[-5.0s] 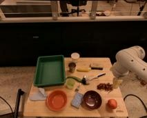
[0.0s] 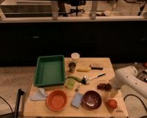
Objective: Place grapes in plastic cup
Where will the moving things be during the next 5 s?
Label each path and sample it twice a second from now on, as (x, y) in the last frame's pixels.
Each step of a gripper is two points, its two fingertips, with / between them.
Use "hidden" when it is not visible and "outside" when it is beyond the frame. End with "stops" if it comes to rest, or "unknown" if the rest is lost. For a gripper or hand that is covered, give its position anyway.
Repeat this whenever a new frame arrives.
bunch of red grapes: (105, 87) (105, 87) (105, 87) (105, 87) (105, 86) (104, 85) (104, 84) (103, 83) (103, 82) (102, 81) (102, 81)
robot's right gripper: (111, 96)/(109, 80) (112, 96)/(109, 81) (112, 97)/(109, 81) (112, 97)/(109, 82) (111, 95)/(109, 80) (110, 93)/(108, 79) (108, 91)/(107, 84) (108, 87)/(108, 87) (108, 86)/(107, 85) (107, 84)/(107, 83) (106, 82)/(106, 81)

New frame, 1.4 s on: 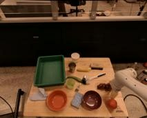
bunch of red grapes: (105, 87) (105, 86) (104, 85) (104, 84) (103, 83) (103, 83) (102, 82) (102, 81) (101, 79) (100, 78) (99, 76)
robot's right gripper: (112, 97)/(109, 82) (112, 95)/(110, 80) (110, 93)/(108, 79) (108, 91)/(107, 83) (108, 87)/(108, 86) (107, 86)/(107, 86) (108, 85)/(108, 84) (106, 82)/(106, 81) (105, 80)/(105, 79) (103, 79)/(103, 78) (102, 77)/(102, 76)

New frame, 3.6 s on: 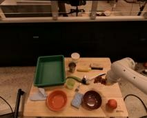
bunch of red grapes: (102, 81) (101, 79) (100, 77) (99, 76) (98, 74) (97, 72) (96, 71) (95, 69) (94, 67) (93, 66) (92, 64)
robot's right gripper: (106, 82)/(106, 81) (104, 80)/(104, 79) (103, 78)/(103, 77) (101, 77)/(101, 76) (99, 75)/(99, 74) (98, 73)/(98, 72) (97, 72)/(97, 71) (96, 70)/(97, 69) (97, 69)/(97, 68) (97, 68)/(97, 67) (97, 66)/(97, 65)

